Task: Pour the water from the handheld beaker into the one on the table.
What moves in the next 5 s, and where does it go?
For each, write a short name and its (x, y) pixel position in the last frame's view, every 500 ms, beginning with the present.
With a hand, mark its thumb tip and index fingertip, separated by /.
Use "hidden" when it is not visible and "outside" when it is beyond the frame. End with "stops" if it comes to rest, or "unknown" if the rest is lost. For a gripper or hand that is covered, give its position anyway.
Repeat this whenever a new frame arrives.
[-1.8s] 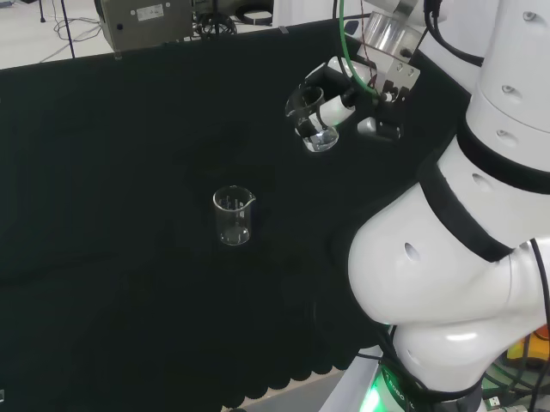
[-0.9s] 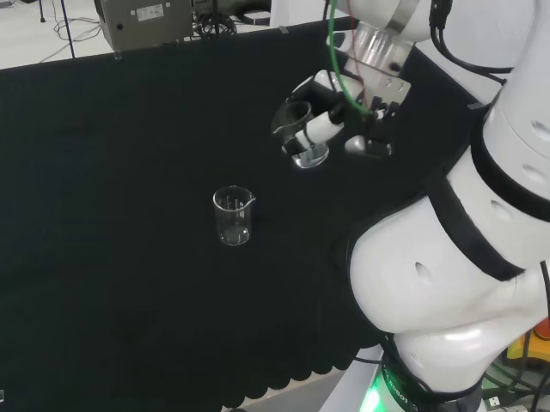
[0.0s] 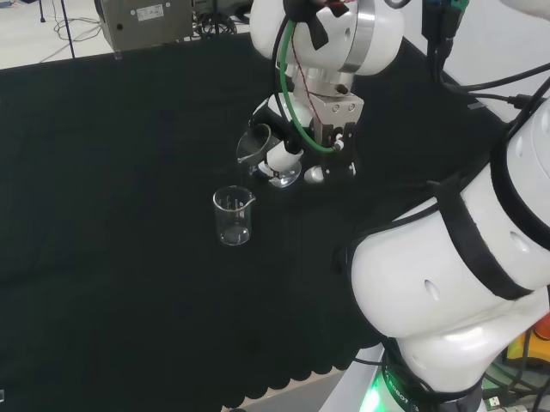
clear glass beaker: (268, 156) (278, 156) (287, 156) (292, 156) (283, 161) (274, 165) (268, 168) (265, 170) stops
black and white robot hand: (256, 173)/(252, 128) (266, 174)/(260, 130) (275, 174)/(269, 131) (281, 175)/(274, 132) (272, 182)/(264, 139) (263, 187)/(254, 144) (258, 192)/(247, 148) (256, 195)/(244, 151) (255, 196)/(243, 152) (255, 196)/(242, 153) (255, 199)/(242, 156)

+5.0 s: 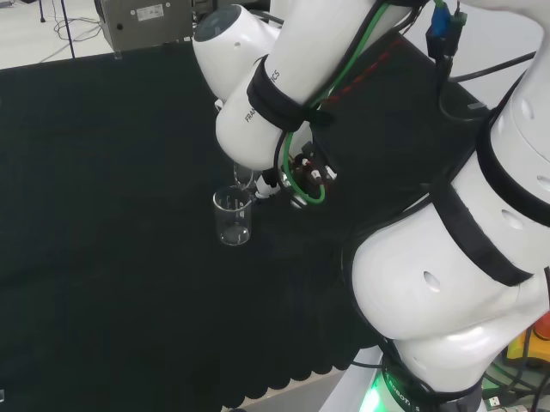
clear glass beaker: (265, 172) (261, 175) (260, 175) (259, 175) (259, 174) (257, 174) (256, 173) stops
black and white robot hand: (255, 199)/(242, 156) (253, 203)/(238, 161) (251, 203)/(236, 162) (250, 203)/(235, 163) (251, 203)/(235, 163) (250, 203)/(233, 163) (250, 203)/(232, 163) (250, 203)/(231, 164) (249, 203)/(230, 165) stops

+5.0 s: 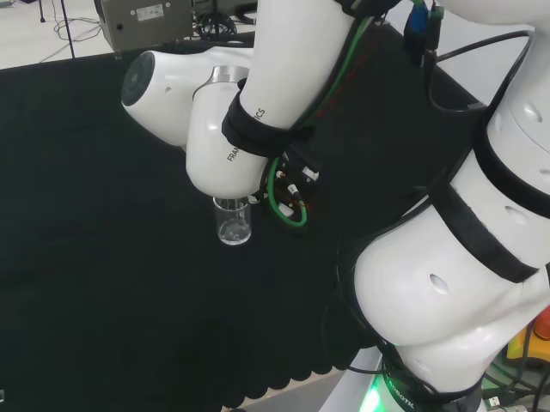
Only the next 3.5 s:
clear glass beaker: (253, 173) (252, 173) (251, 175) (250, 174) (249, 172) (251, 165) (253, 157) (255, 149)
black and white robot hand: (247, 204)/(227, 168) (247, 203)/(225, 168) (247, 206)/(224, 171) (245, 205)/(222, 171) (245, 204)/(222, 169) (245, 195)/(224, 158) (245, 185)/(226, 144) (245, 175)/(229, 130)

